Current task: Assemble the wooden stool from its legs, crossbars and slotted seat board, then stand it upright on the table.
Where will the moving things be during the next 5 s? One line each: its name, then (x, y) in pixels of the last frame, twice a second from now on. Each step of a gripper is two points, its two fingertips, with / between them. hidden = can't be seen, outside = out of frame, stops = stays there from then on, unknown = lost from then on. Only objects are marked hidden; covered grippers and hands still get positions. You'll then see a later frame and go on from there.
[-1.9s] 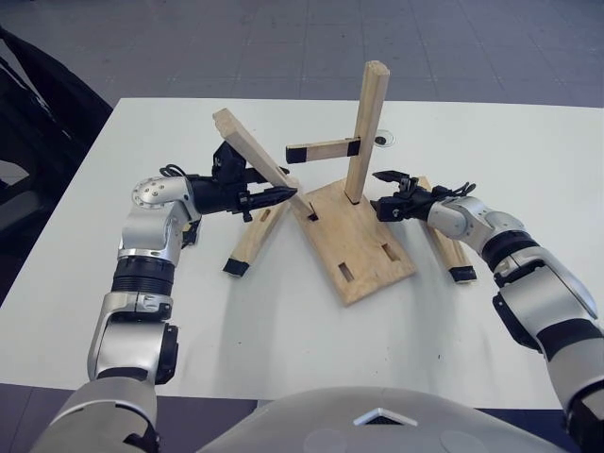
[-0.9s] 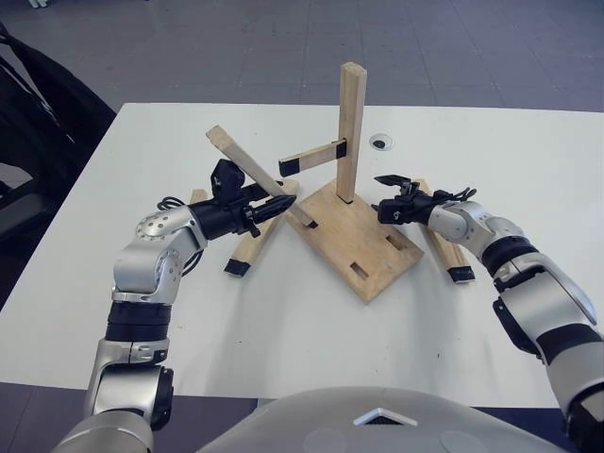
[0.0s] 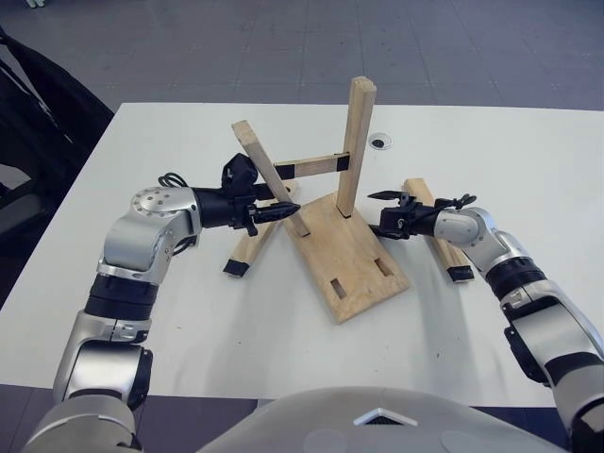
slotted wooden seat board: (341, 256) (344, 247) (349, 254) (358, 253) stops
wooden stool leg: (271, 177) (263, 177) (278, 174) (291, 175) (294, 176) (293, 176) (293, 176) stops
wooden stool leg: (355, 146) (343, 136) (363, 145) (374, 144) (377, 145) (376, 145) (376, 145) (375, 144) (375, 143) (378, 144) (381, 145)
wooden crossbar with two black ends: (311, 167) (303, 161) (319, 163) (330, 163) (333, 163) (332, 163) (331, 163) (330, 162) (330, 161) (331, 162) (334, 164)
left gripper: (301, 207)/(290, 189) (296, 201)/(283, 185) (307, 203)/(298, 184) (319, 204)/(309, 184) (322, 204)/(312, 184) (322, 204)/(311, 185) (321, 204)/(311, 185) stops
right gripper: (367, 226)/(367, 195) (329, 118)/(344, 66) (317, 136)/(309, 93) (313, 169)/(303, 142) (315, 170)/(310, 157) (314, 168)/(310, 156) (313, 166)/(310, 156) (312, 164)/(309, 154) (312, 163)/(309, 153) (314, 162)/(311, 152) (318, 165)/(314, 155)

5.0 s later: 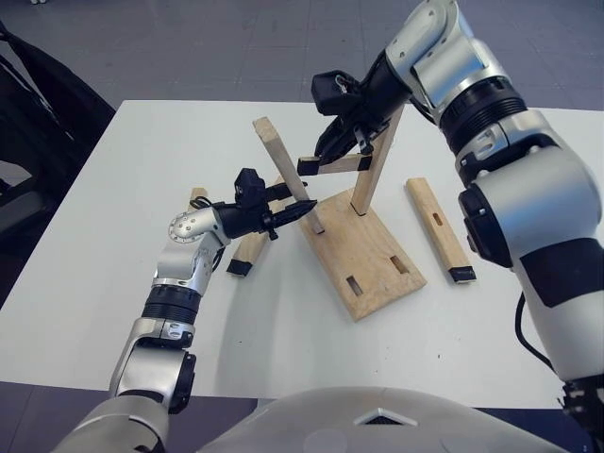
slotted wooden seat board: (360, 252) (359, 252) (359, 252) (356, 240) (358, 238) (361, 238) (363, 237) (366, 237) (359, 238) (351, 240) (335, 233)
wooden stool leg: (289, 175) (286, 176) (285, 176) (282, 166) (287, 163) (292, 160) (297, 157) (302, 154) (298, 151) (295, 148) (287, 137)
wooden stool leg: (381, 145) (379, 147) (377, 149) (364, 133) (371, 131) (378, 131) (385, 131) (392, 130) (392, 135) (392, 140) (384, 137)
wooden crossbar with two black ends: (334, 164) (333, 168) (331, 176) (327, 163) (332, 160) (338, 159) (343, 157) (348, 156) (346, 157) (344, 158) (335, 151)
left gripper: (317, 201)/(308, 183) (315, 201)/(305, 184) (314, 202)/(304, 186) (311, 192)/(298, 176) (315, 189)/(302, 173) (320, 187)/(307, 170) (324, 185)/(311, 168) (328, 183)/(316, 165) (324, 196)/(309, 180) (320, 208)/(301, 196) (304, 158)/(278, 136)
right gripper: (318, 165)/(314, 155) (317, 171)/(312, 160) (314, 183)/(310, 173) (319, 154)/(316, 139) outside outside outside (410, 169)/(412, 165) (399, 199)/(402, 195) (388, 229)/(391, 226) (381, 232)/(384, 228)

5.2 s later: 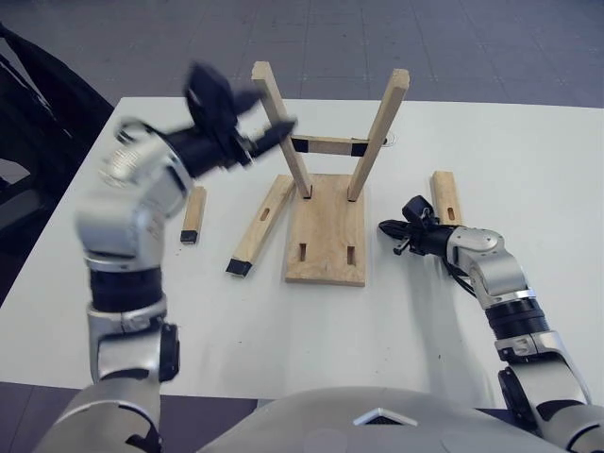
wooden crossbar with one black end: (193, 216) (193, 216) hidden hidden (193, 216) (193, 216) (196, 216) (215, 190) (249, 125) (284, 59) (315, 42)
left gripper: (295, 122)/(265, 92) (292, 0)/(272, 0) outside outside (212, 113)/(180, 111) (203, 208)/(172, 208) (205, 232)/(180, 233) (217, 209)/(197, 207) (245, 158)/(224, 147) (273, 106)/(250, 86) (302, 91)/(279, 66)
right gripper: (378, 226)/(382, 222) (378, 217)/(382, 213) (375, 221)/(378, 217) (391, 201)/(396, 197) (407, 181)/(413, 177) (421, 188)/(431, 186) (421, 186)/(431, 183) (413, 157)/(421, 150) (386, 102)/(392, 88) (360, 47)/(362, 25) (353, 33)/(351, 4)

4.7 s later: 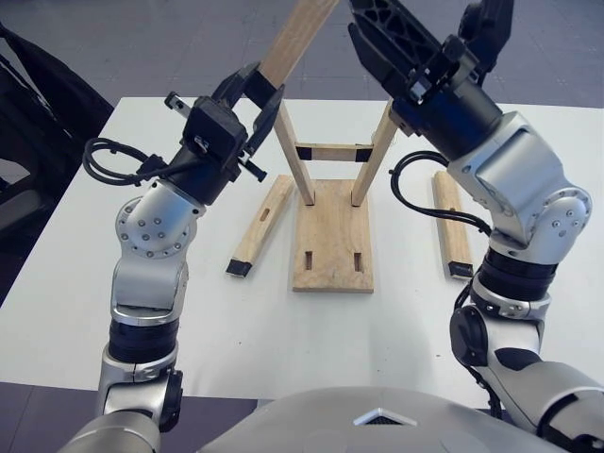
wooden crossbar with one black end: (297, 33) (327, 47) (342, 60) (352, 59) (475, 170) (487, 182) (490, 172) (473, 187) (468, 189) (463, 185) (462, 181)
left gripper: (284, 85)/(261, 62) (313, 94)/(291, 68) (324, 109)/(302, 85) (328, 126)/(297, 87) (305, 216)/(286, 192) (308, 216)/(289, 193) stops
right gripper: (349, 26)/(350, 0) (355, 38)/(352, 7) (363, 27)/(360, 4) (371, 24)/(365, 3) (478, 151)/(480, 144) (485, 177)/(494, 162) (487, 173)/(497, 150) (469, 189)/(477, 167) (465, 187)/(471, 171) (458, 183)/(463, 166) (448, 181)/(468, 170)

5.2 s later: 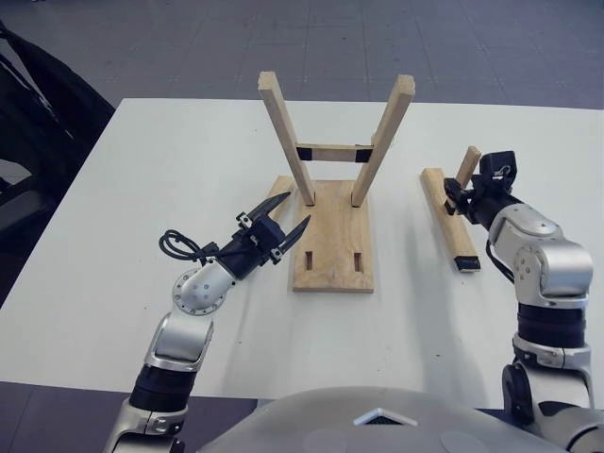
wooden crossbar with one black end: (462, 180) (461, 180) (459, 180) (460, 182) (462, 184) (463, 185) (474, 162) (528, 64) hidden hidden hidden
wooden stool leg: (450, 220) (450, 220) (450, 220) (451, 221) (452, 223) (451, 225) (459, 203) (478, 109) (419, 75) (361, 41) (326, 21)
left gripper: (311, 215)/(292, 193) (310, 216)/(291, 193) (310, 217)/(290, 194) (310, 217)/(290, 195) (310, 218)/(291, 196) (307, 223)/(287, 201) (307, 220)/(286, 197) (305, 198)/(285, 174) (308, 156)/(291, 134) (312, 114)/(297, 95) (312, 84)/(298, 64)
right gripper: (445, 180)/(474, 176) (455, 105)/(481, 102) (464, 30)/(488, 29) (493, 5)/(519, 8) (534, 14)/(566, 20) (478, 229)/(506, 229) (453, 236)/(486, 233) (467, 148)/(500, 148) (422, 117)/(452, 110) (376, 87)/(404, 71) (349, 69)/(375, 48)

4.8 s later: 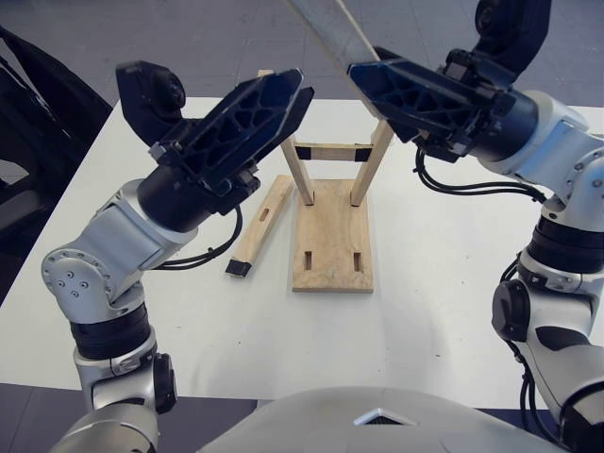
wooden crossbar with one black end: hidden hidden hidden (269, 2) (268, 2) (272, 7) (233, 7) (189, 17) (249, 90) (309, 162) (347, 212)
wooden stool leg: (326, 21) (326, 21) (327, 21) (284, 35) (250, 48) (244, 60) (219, 58) (196, 58) (230, 114) (264, 170) (287, 211)
left gripper: (313, 89)/(301, 71) (309, 77)/(294, 54) (305, 65)/(286, 38) (303, 60)/(283, 31) (299, 60)/(281, 39) (294, 71)/(280, 59) (250, 67)/(242, 47) (201, 65)/(198, 33) (241, 131)/(235, 101) (282, 196)/(272, 169) (309, 241)/(298, 214)
right gripper: (348, 69)/(375, 48) (349, 69)/(375, 49) (351, 69)/(376, 50) (332, 105)/(353, 82) (319, 133)/(337, 106) (320, 146)/(336, 118) (353, 163)/(368, 142) (397, 180)/(409, 168) (400, 191)/(407, 181) (402, 203)/(405, 195) (404, 210)/(403, 203)

